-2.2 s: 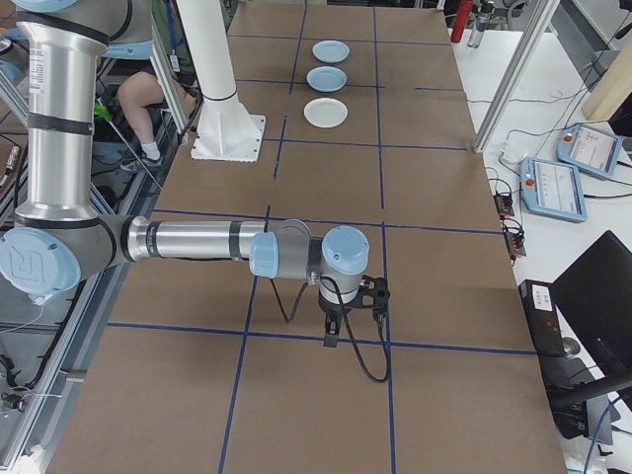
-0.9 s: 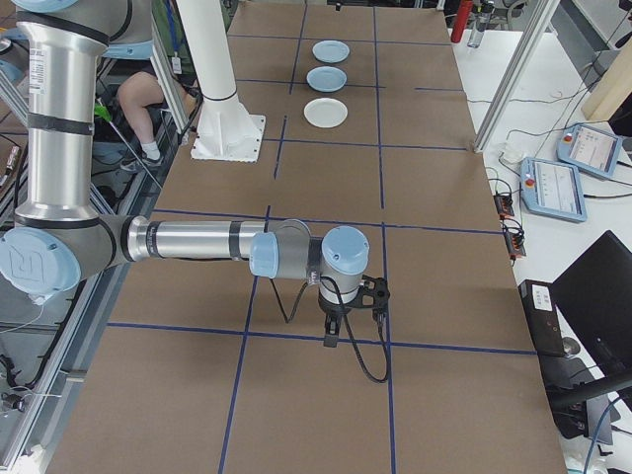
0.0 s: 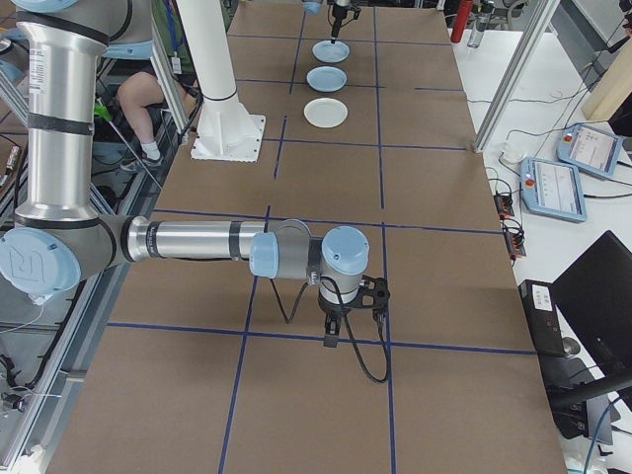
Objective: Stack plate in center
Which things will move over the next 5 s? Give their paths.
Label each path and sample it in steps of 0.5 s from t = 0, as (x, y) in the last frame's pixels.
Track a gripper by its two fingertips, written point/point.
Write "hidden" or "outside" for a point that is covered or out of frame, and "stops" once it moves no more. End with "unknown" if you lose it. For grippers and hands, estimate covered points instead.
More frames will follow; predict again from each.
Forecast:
light blue plate: (331, 51) (330, 52) (329, 52) (329, 48) (331, 48) (334, 53) (333, 61) (330, 71) (329, 74) stops
right gripper: (333, 44)/(333, 40) (332, 45)/(332, 42) (331, 45)/(331, 43) (330, 40)/(330, 38) (331, 40)/(331, 38) (333, 44)/(333, 42) (331, 52)/(331, 50) (328, 62)/(328, 60) (329, 61)/(327, 58) (330, 60)/(327, 56) (329, 74)/(325, 70)

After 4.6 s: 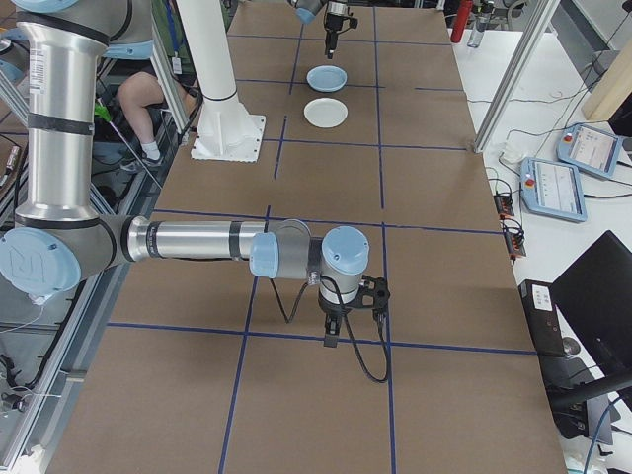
white plate: (325, 113) (325, 113) (325, 113) (326, 114) (326, 112) (327, 97) (327, 83) (328, 72) stops
right gripper: (330, 59)/(327, 55) (329, 79)/(324, 75) (326, 93)/(321, 89) (322, 98)/(319, 96) (320, 100)/(319, 98) (322, 86)/(322, 84) (325, 71)/(325, 69) (327, 60)/(327, 58) stops

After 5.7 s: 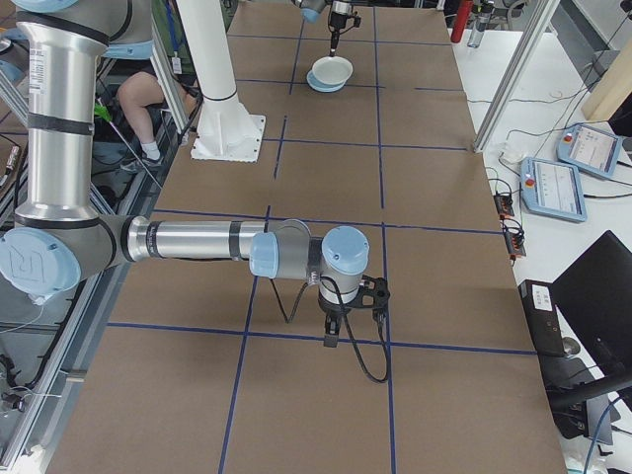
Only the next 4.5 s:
right gripper: (332, 58)/(332, 56) (333, 54)/(334, 51) (334, 50)/(335, 46) (337, 42)/(339, 38) (345, 31)/(345, 27) outside outside outside outside outside

